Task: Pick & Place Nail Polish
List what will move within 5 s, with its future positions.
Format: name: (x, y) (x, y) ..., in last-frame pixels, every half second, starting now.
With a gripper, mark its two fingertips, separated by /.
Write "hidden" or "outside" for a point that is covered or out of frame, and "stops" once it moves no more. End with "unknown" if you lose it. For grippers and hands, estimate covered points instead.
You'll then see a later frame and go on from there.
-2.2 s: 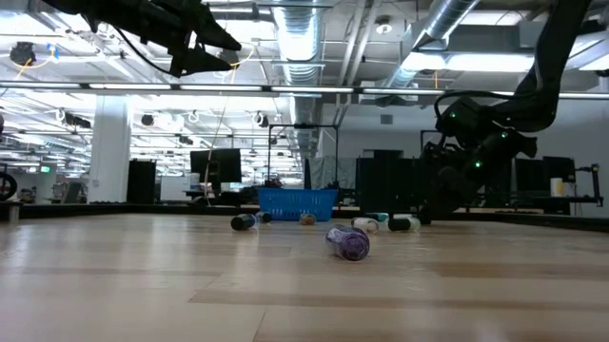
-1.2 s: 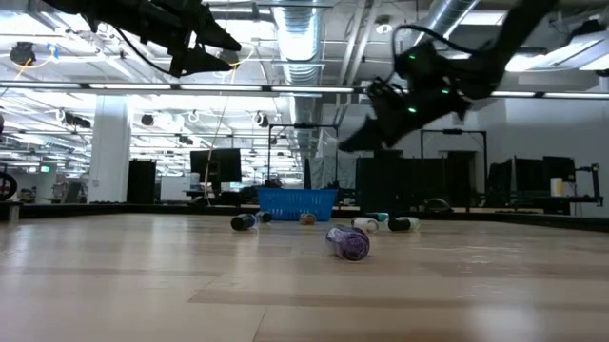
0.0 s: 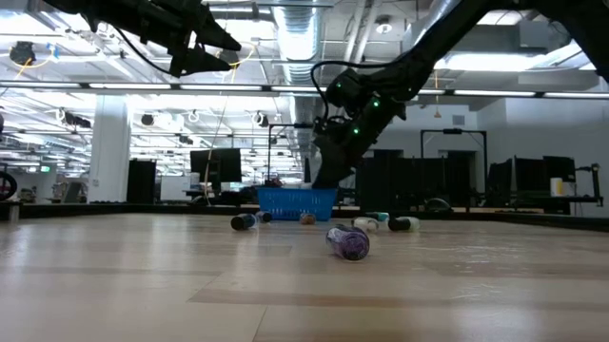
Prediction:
teal nail polish bottle: (377, 217) (377, 217) (377, 217) (377, 217) (377, 217) (383, 217) (388, 217) (394, 217) (399, 218) stops
robot's right gripper: (312, 189)/(315, 189) (316, 192)/(319, 193) (313, 175)/(321, 177) (352, 168)/(354, 169) (362, 202)/(367, 202) (372, 215)/(383, 215) (378, 222)/(387, 222) (375, 197)/(387, 199) (401, 208)/(410, 207) (410, 226)/(417, 225) (415, 229)/(418, 228)

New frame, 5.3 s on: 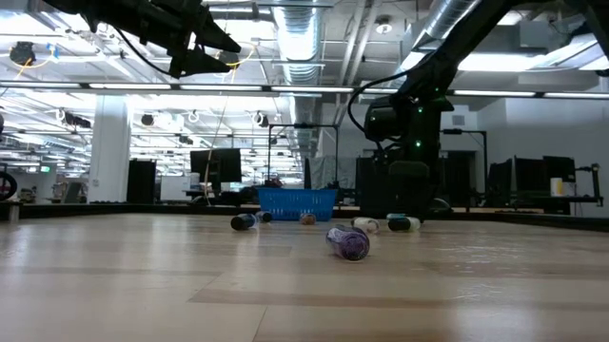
teal nail polish bottle: (399, 218) (371, 177) (306, 151) (299, 176) (304, 187) hidden hidden hidden hidden hidden hidden
robot's left gripper: (229, 69)/(239, 50) (229, 69)/(239, 50) (210, 44)/(219, 29) (177, 72)/(179, 67) (174, 116)/(174, 116) (173, 122)/(173, 122) (173, 123)/(173, 123) (174, 122)/(174, 122) (174, 123)/(174, 123) (175, 128)/(175, 128) (175, 128)/(175, 128)
robot's right gripper: (417, 229)/(418, 229) (378, 182)/(380, 182) (310, 159)/(312, 160) (305, 182)/(307, 183) (310, 193)/(312, 194) (315, 197)/(319, 198) (315, 152)/(322, 157) (392, 133)/(384, 144) (412, 184)/(384, 187) (412, 235)/(387, 232) (405, 236)/(394, 234)

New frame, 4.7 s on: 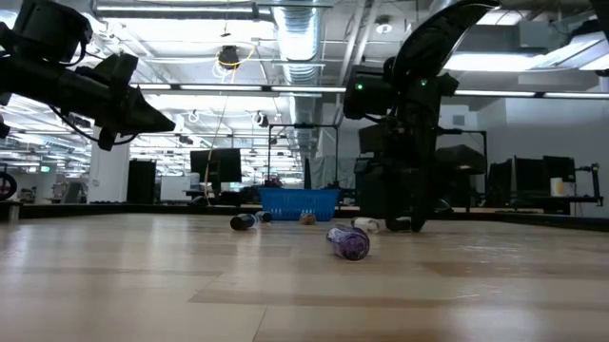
pale nail polish bottle with black cap: (403, 224) (400, 224) (364, 193) (314, 146) (300, 146) (307, 175) (308, 185) hidden hidden hidden hidden
robot's right gripper: (409, 235)/(388, 232) (405, 236)/(393, 234) (371, 210)/(363, 209) (299, 133)/(299, 133) (293, 167)/(296, 167) (305, 181)/(308, 182) (305, 190)/(309, 191) (302, 162)/(312, 167) (342, 156)/(359, 162) (345, 200)/(371, 203) (344, 233)/(373, 236)

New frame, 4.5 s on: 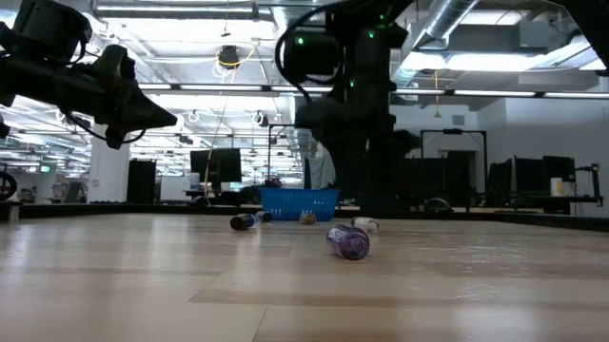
white nail polish bottle: (365, 225) (367, 225) (372, 225) (370, 220) (327, 177) (297, 150) (288, 167) (286, 176) (293, 177) (298, 177) (300, 179)
robot's right gripper: (345, 200)/(371, 203) (344, 233)/(373, 236) (358, 236)/(371, 237) (359, 233)/(364, 233) (307, 186)/(313, 188) (285, 142)/(289, 144) (271, 166)/(275, 168) (275, 173)/(280, 175) (285, 174)/(291, 176) (289, 172)/(295, 173) (295, 176)/(300, 178)

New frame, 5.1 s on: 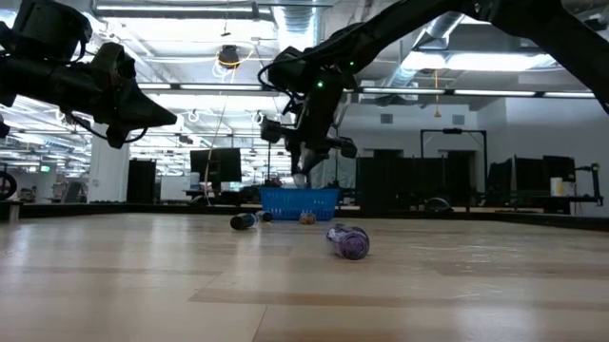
copper-brown nail polish bottle: (307, 219) (307, 219) (307, 219) (307, 219) (307, 219) (307, 219) (307, 219) (312, 219) (308, 219) (266, 146) (270, 166)
robot's right gripper: (294, 175)/(300, 176) (289, 181)/(294, 182) (287, 183)/(294, 184) (280, 181)/(298, 184) (289, 152)/(319, 155) (281, 194)/(314, 198) (286, 219)/(319, 224) (298, 222)/(313, 224) (296, 219)/(309, 222) (261, 149)/(271, 153) (272, 179)/(282, 182)

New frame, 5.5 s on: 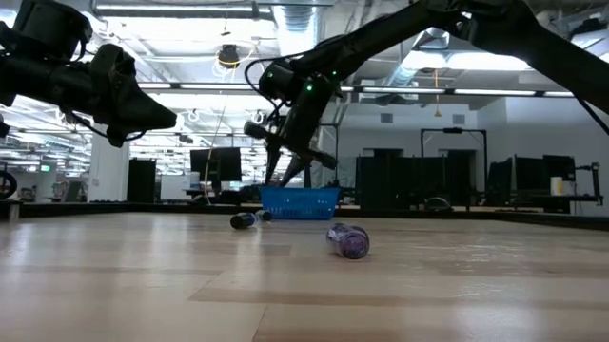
purple nail polish bottle: (348, 242) (348, 242) (348, 242) (348, 242) (348, 242) (348, 242) (348, 242) (348, 242) (342, 231) (331, 212) (320, 194)
robot's left gripper: (176, 125)/(176, 120) (176, 126)/(176, 121) (175, 126)/(176, 121) (176, 125)/(176, 119) (176, 125)/(176, 115) (176, 135)/(176, 123) stops
robot's right gripper: (266, 183)/(276, 187) (268, 183)/(278, 186) (264, 181)/(277, 185) (264, 145)/(278, 151) (299, 80)/(326, 90) (266, 144)/(307, 157) (290, 174)/(344, 184) (301, 201)/(363, 209) (320, 251)/(371, 256) (327, 253)/(342, 254) (308, 218)/(315, 219)

